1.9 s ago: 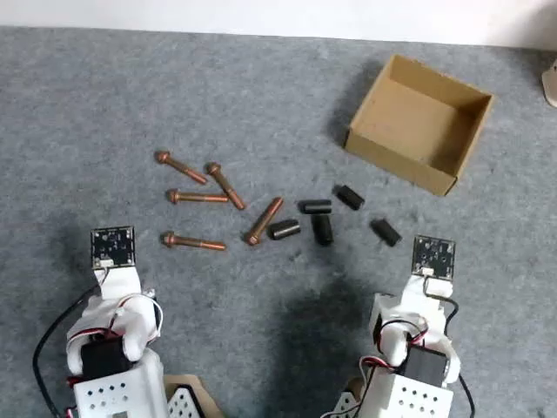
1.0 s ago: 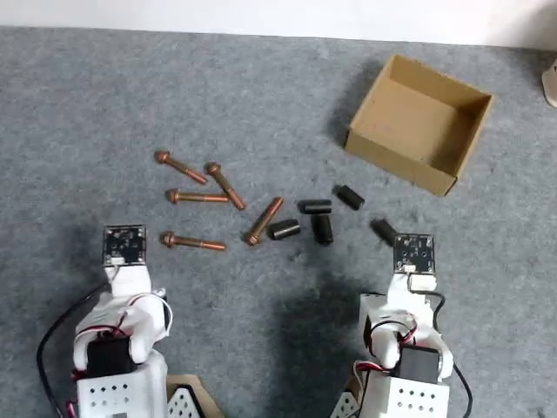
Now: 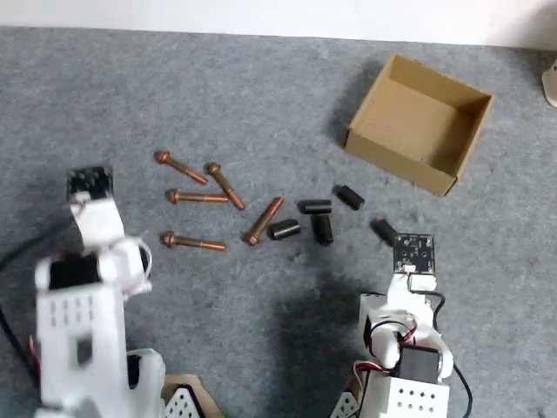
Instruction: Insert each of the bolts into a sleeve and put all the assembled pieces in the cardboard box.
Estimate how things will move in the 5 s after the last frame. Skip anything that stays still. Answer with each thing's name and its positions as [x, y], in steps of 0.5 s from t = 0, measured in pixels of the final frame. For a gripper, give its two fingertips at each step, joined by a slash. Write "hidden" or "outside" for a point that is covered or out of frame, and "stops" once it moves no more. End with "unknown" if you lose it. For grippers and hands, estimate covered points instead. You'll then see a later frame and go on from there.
copper bolt: [193, 242] [193, 242] [193, 242] [193, 242] [194, 240] [194, 238] [195, 236] [195, 236] [193, 236] [191, 235] [180, 248]
left gripper: [122, 275]/[130, 274] [138, 258]/[148, 251] [147, 254]/[156, 242] [154, 251]/[160, 233] [160, 248]/[165, 230] [166, 244]/[171, 227] [171, 241]/[176, 224] [171, 240]/[176, 224] [170, 239]/[174, 225] [168, 239]/[171, 226] [158, 252]/[159, 240]

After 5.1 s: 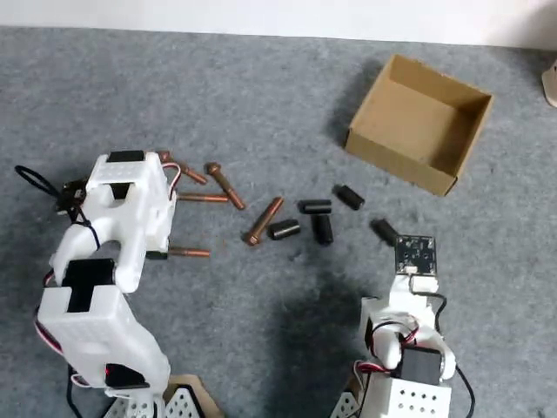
copper bolt: [178, 251] [177, 256] [177, 256] [177, 257] [177, 257] [177, 257] [177, 257] [177, 257] [180, 258] [185, 260] [185, 237]
left gripper: [155, 255]/[157, 243] [154, 259]/[156, 247] [154, 260]/[156, 247] [154, 260]/[156, 248] [154, 260]/[156, 248] [154, 260]/[156, 248] [154, 260]/[156, 248] [154, 260]/[156, 248] [157, 260]/[160, 248] [162, 259]/[167, 247] [165, 228]/[173, 219]
right gripper: [384, 310]/[391, 310] [381, 307]/[388, 307] [371, 278]/[381, 277] [340, 259]/[355, 257] [327, 247]/[348, 244] [318, 233]/[343, 229] [316, 231]/[340, 228] [315, 229]/[334, 227] [318, 228]/[334, 226] [322, 227]/[339, 226] [328, 234]/[346, 233]

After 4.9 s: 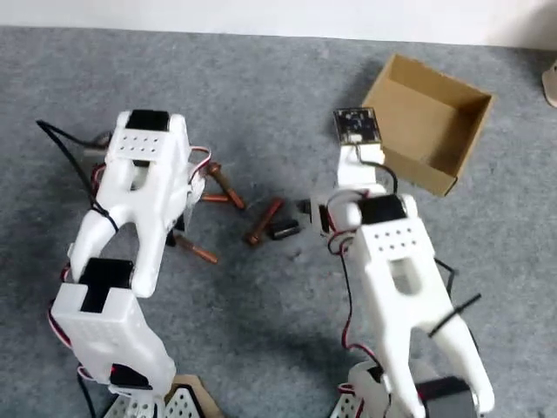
copper bolt: [187, 245] [178, 208] [201, 207] [221, 192] [237, 181] [248, 171] [260, 149] [272, 135] [286, 150] [295, 162] [288, 163]
black sleeve: hidden hidden hidden [325, 226] [324, 224] [324, 202] [314, 200] [305, 199] hidden hidden hidden
left gripper: [165, 239]/[172, 227] [165, 188]/[178, 185] [191, 185]/[205, 182] [213, 169]/[226, 168] [228, 158]/[241, 157] [241, 149]/[255, 150] [254, 135]/[269, 135] [267, 126]/[283, 127] [281, 143]/[299, 146] [290, 155]/[308, 159] [281, 155]/[299, 160]
right gripper: [328, 232]/[346, 230] [330, 245]/[347, 243] [321, 226]/[339, 228] [317, 220]/[335, 221] [315, 216]/[334, 216] [314, 195]/[333, 194] [303, 195]/[322, 192] [294, 194]/[313, 190] [292, 193]/[309, 188] [289, 192]/[307, 187] [286, 192]/[303, 187]

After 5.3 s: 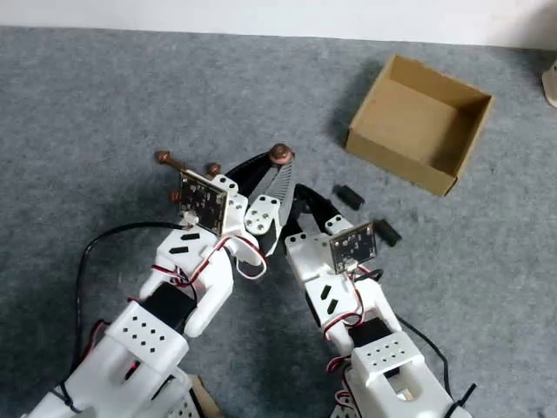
copper bolt: [280, 161] [279, 162] [277, 169] [276, 183] [289, 184] [295, 184] [301, 186] [312, 195] hidden [372, 226] [388, 199]
black sleeve: [294, 198] [294, 197] [288, 198] [287, 199] hidden hidden hidden [317, 202] [342, 227] [372, 225] [384, 199]
left gripper: [272, 154]/[291, 159] [271, 157]/[289, 159] [267, 165]/[285, 166] [266, 180]/[285, 181] [281, 183]/[298, 182] [272, 179]/[309, 181] [261, 178]/[322, 186] [261, 187]/[339, 209] [249, 185]/[329, 204] [224, 189]/[305, 195] [223, 194]/[305, 202]
right gripper: [283, 192]/[299, 186] [283, 192]/[299, 185] [278, 194]/[293, 187] [277, 196]/[293, 189] [284, 193]/[301, 188] [289, 191]/[307, 186] [294, 190]/[313, 185] [307, 194]/[327, 191] [332, 218]/[352, 218] [363, 215]/[383, 218] [380, 187]/[399, 192]

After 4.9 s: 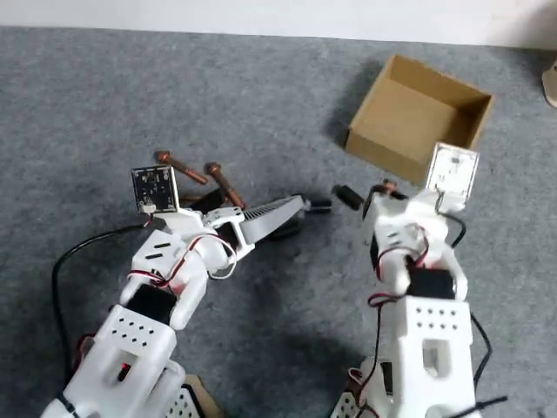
copper bolt: [384, 201] [406, 191] [422, 148] [440, 141] hidden hidden hidden hidden hidden [462, 170] [462, 170]
black sleeve: [384, 199] hidden hidden hidden hidden hidden hidden hidden hidden [464, 164] [464, 164]
cardboard box: [419, 125] [419, 125] [419, 125] [419, 125] [423, 128] [427, 132] stops
left gripper: [223, 192]/[305, 199] [222, 199]/[305, 211] [223, 197]/[305, 210] [223, 197]/[305, 210] [225, 198]/[307, 212] [227, 200]/[309, 215] [223, 201]/[303, 213] [209, 201]/[288, 202] [194, 200]/[272, 192] [185, 202]/[262, 189] [185, 208]/[261, 198]
right gripper: [374, 189]/[394, 194] [402, 177]/[419, 184] [418, 135]/[435, 143] [434, 133]/[451, 141] [433, 130]/[453, 139] [427, 125]/[452, 134] [414, 132]/[441, 137] [393, 158]/[418, 154] [371, 184]/[394, 171] [355, 201]/[378, 182] [348, 203]/[372, 183]

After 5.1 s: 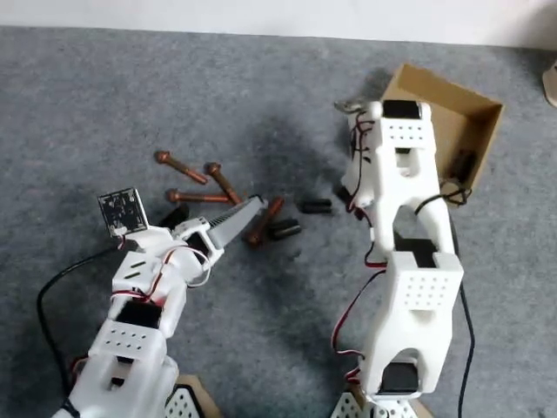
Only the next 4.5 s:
black sleeve: [349, 198] [349, 198] [351, 198] [354, 198] [355, 200] [345, 214] [342, 228] [340, 239] [341, 242] [341, 245]
left gripper: [185, 209]/[261, 199] [185, 209]/[261, 199] [186, 209]/[259, 198] [186, 209]/[256, 196] [181, 198]/[201, 189] [179, 195]/[191, 189] [166, 212]/[176, 206] [157, 227]/[165, 218] [173, 214]/[178, 203] [178, 210]/[183, 192]
right gripper: [346, 204]/[371, 184] [340, 202]/[360, 185] [343, 200]/[360, 187] [346, 199]/[360, 190] [347, 200]/[362, 193] [337, 214]/[353, 209] [333, 227]/[349, 223] [332, 238]/[348, 234] [332, 241]/[349, 237] [332, 244]/[349, 239]

